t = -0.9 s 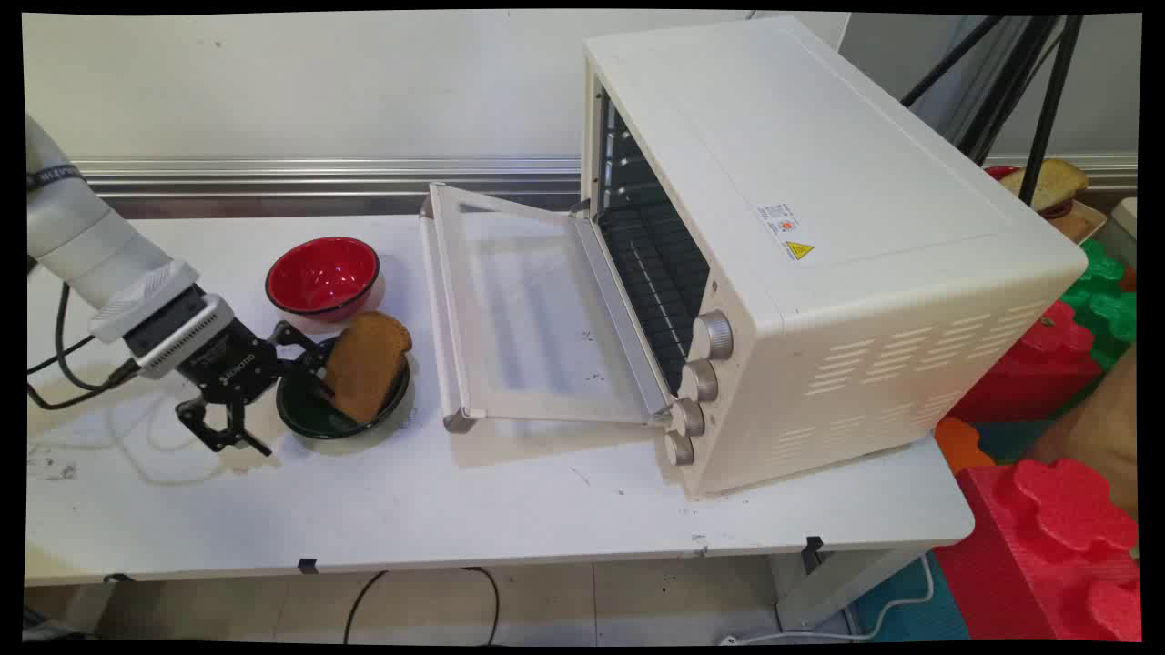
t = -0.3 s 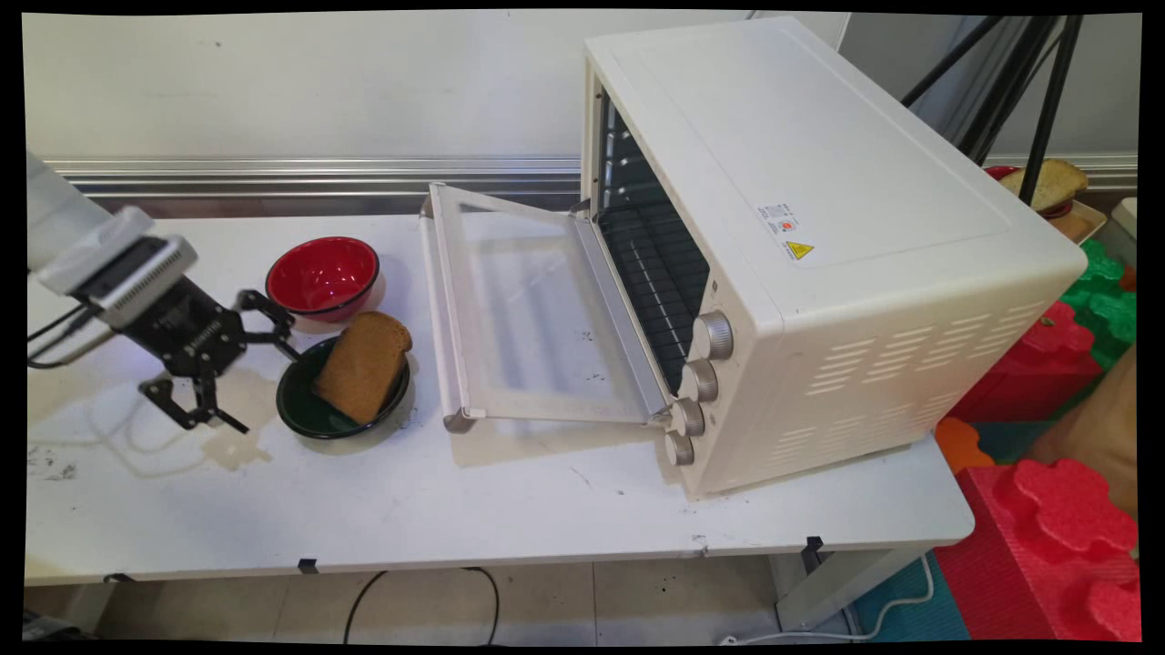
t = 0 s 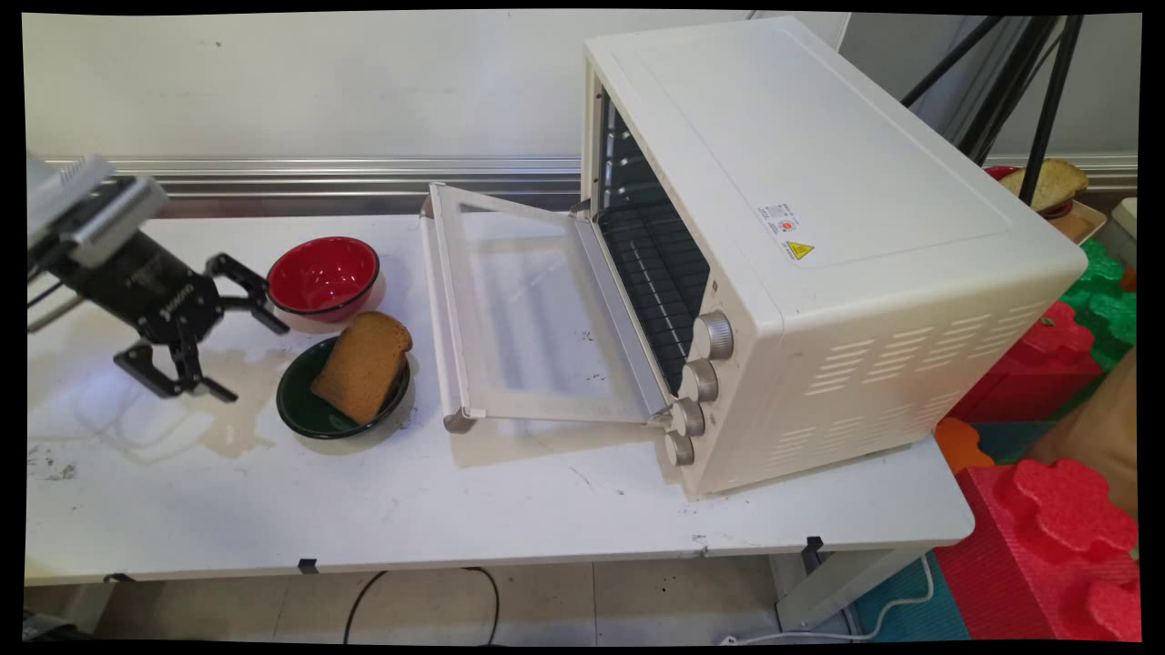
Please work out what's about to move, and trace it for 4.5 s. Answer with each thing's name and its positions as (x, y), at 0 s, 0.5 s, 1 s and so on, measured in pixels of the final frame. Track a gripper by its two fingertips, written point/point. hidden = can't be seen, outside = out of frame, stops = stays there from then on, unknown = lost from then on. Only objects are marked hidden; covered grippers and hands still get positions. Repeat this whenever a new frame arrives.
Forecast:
glass toaster oven door: (533, 313) (533, 313) (533, 313) (533, 313) (533, 313) (534, 309) (536, 303) (541, 294) (562, 274) (575, 260)
black robot gripper: (286, 329)/(233, 398) (283, 288)/(244, 352) (320, 271)/(295, 331) (361, 276)/(342, 333) (401, 282)/(389, 336) (427, 286)/(421, 328) (444, 290)/(443, 315) (463, 284)/(467, 294) (495, 238)/(498, 248) (517, 207)/(519, 217)

